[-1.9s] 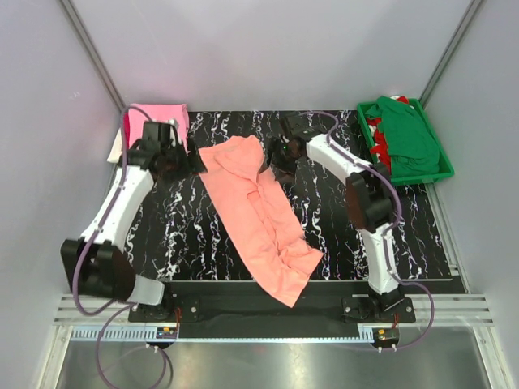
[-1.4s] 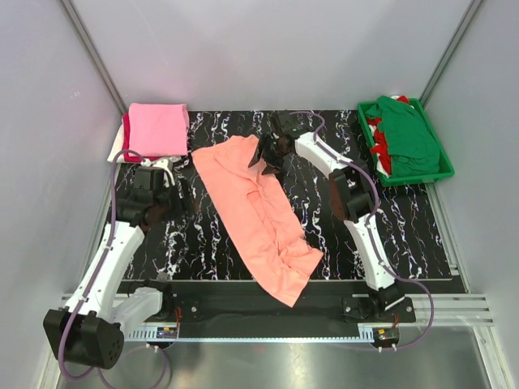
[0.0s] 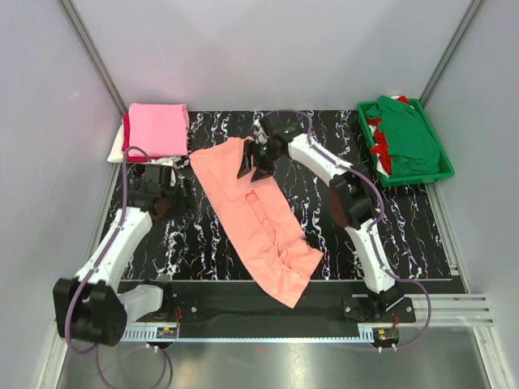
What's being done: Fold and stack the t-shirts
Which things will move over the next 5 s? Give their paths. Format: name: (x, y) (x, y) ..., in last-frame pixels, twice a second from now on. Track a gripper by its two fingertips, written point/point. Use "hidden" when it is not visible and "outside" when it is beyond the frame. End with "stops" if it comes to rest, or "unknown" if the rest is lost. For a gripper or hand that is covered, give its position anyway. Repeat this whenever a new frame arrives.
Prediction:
salmon t-shirt: (255, 215) (255, 215) (270, 204) (284, 190) (286, 185) (286, 185) (286, 185) (285, 185) (285, 190) (283, 185) (281, 175)
robot's left gripper: (177, 215)/(198, 209) (172, 213)/(195, 207) (175, 215)/(198, 210) (176, 215)/(200, 210) (185, 217)/(208, 212) (230, 249)/(251, 244) (248, 255)/(266, 250) (260, 255)/(269, 252) (261, 261)/(261, 261) (256, 251)/(256, 251) (248, 202)/(248, 202)
robot's right gripper: (239, 177)/(252, 180) (234, 173)/(246, 175) (240, 164)/(250, 168) (275, 132)/(283, 140) (277, 129)/(291, 140) (322, 222)/(337, 232) (325, 245)/(337, 255) (324, 251)/(324, 251) (325, 256)/(325, 256) (327, 246)/(327, 246) (317, 191)/(317, 191)

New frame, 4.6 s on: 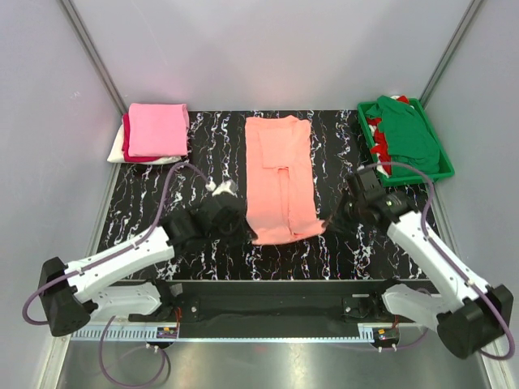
salmon t-shirt: (282, 182) (281, 172) (281, 169) (281, 166) (281, 166) (281, 166) (281, 166) (281, 167) (281, 172) (280, 198) (281, 206)
robot's left gripper: (255, 236)/(255, 235) (249, 195)/(249, 195) (251, 181)/(251, 181) (247, 167)/(256, 163) (228, 170)/(243, 160) (237, 228)/(251, 221) (244, 223)/(256, 217) (252, 216)/(256, 214) (258, 219)/(258, 219) (256, 243)/(256, 243) (246, 227)/(246, 227)
robot's right gripper: (324, 225)/(324, 225) (317, 184)/(317, 184) (314, 176)/(314, 176) (306, 155)/(317, 160) (320, 164)/(335, 174) (313, 205)/(323, 213) (314, 207)/(318, 210) (315, 209)/(316, 209) (318, 215)/(318, 215) (328, 231)/(328, 231) (331, 215)/(331, 215)

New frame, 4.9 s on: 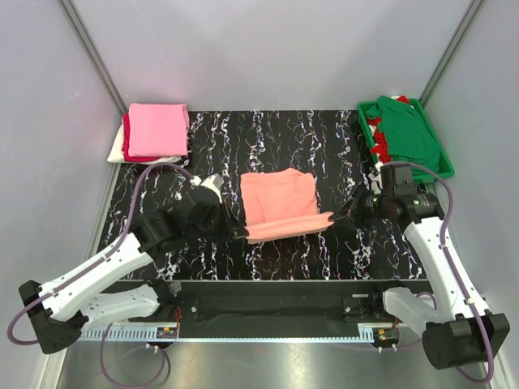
salmon t-shirt: (281, 206) (282, 207) (284, 202) (282, 185) (282, 184) (277, 194) (277, 194) (277, 194) (277, 194) (260, 187) (218, 161)
robot's left gripper: (247, 232)/(247, 232) (243, 211)/(243, 211) (242, 198)/(242, 198) (230, 170)/(242, 162) (223, 177)/(241, 166) (226, 192)/(243, 183) (232, 177)/(249, 171) (242, 174)/(257, 168) (255, 176)/(259, 174) (245, 175)/(245, 175) (210, 137)/(211, 136)
robot's right gripper: (331, 219)/(331, 219) (325, 200)/(325, 200) (319, 181)/(319, 181) (295, 141)/(307, 152) (305, 171)/(317, 181) (299, 205)/(313, 215) (313, 176)/(327, 185) (314, 186)/(316, 187) (310, 184)/(312, 185) (308, 184)/(321, 195) (316, 217)/(330, 228)

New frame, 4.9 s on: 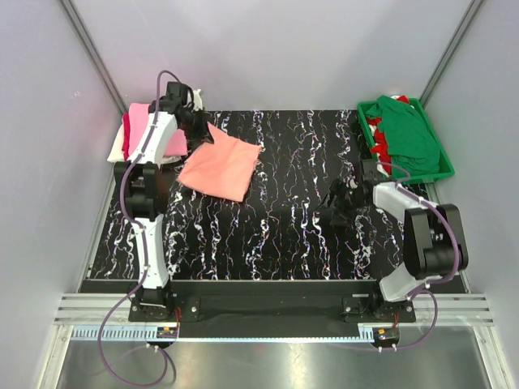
salmon t-shirt: (221, 165) (207, 147) (185, 130) (170, 117) (163, 119) (159, 122) stops
robot's left gripper: (212, 141)/(212, 141) (200, 122)/(201, 122) (177, 106)/(178, 106) (157, 94)/(157, 93) (143, 94)/(143, 94) (138, 100)/(138, 100) (115, 112)/(133, 102) (92, 107)/(113, 90) (115, 148)/(128, 132) (131, 152)/(136, 144) (130, 136)/(130, 136)
robot's right gripper: (316, 211)/(330, 222) (316, 226)/(331, 237) (313, 227)/(327, 238) (310, 227)/(324, 238) (307, 227)/(319, 239) (305, 227)/(317, 240) stops

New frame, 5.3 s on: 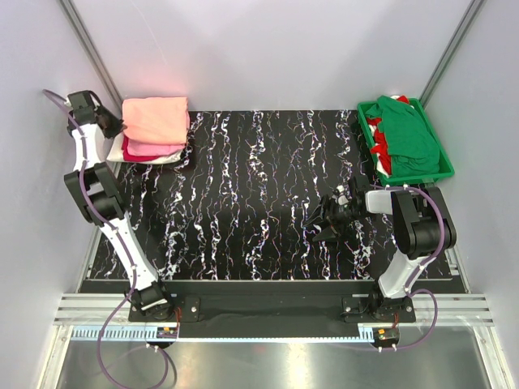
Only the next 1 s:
robot's left gripper: (123, 127)/(123, 127) (122, 155)/(134, 140) (111, 164)/(129, 142)

